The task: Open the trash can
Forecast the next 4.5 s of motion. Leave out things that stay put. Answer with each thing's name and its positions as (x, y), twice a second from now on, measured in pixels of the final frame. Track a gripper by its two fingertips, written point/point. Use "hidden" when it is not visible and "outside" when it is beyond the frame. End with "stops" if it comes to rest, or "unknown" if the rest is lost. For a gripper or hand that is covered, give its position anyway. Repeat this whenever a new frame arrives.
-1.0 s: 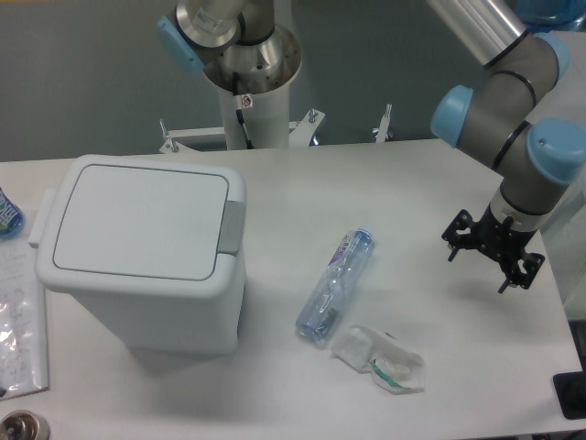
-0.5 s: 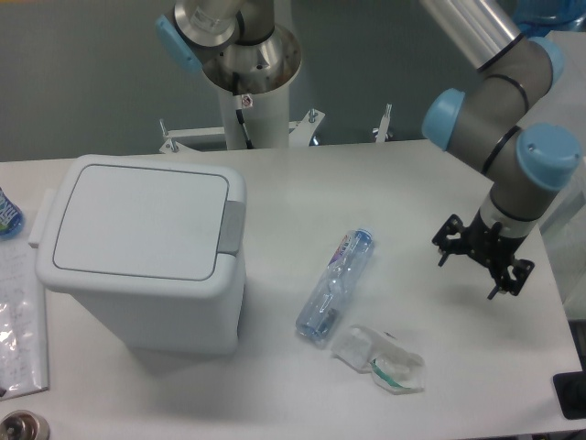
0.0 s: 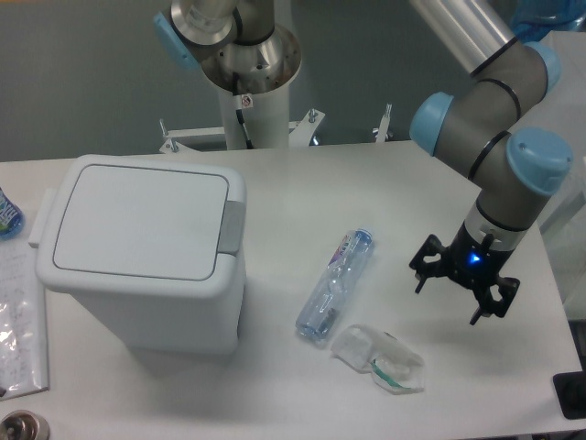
white trash can lid: (141, 222) (141, 222) (141, 222) (141, 222) (140, 222) (129, 217) (49, 177) stops
gripper: (472, 319)/(422, 289) (440, 336)/(380, 310) (369, 319)/(304, 289) (330, 276)/(267, 245) (304, 261)/(245, 230) (302, 264)/(243, 233) (303, 263)/(243, 232) (321, 278)/(259, 248) (411, 293)/(353, 267) (481, 296)/(426, 269)

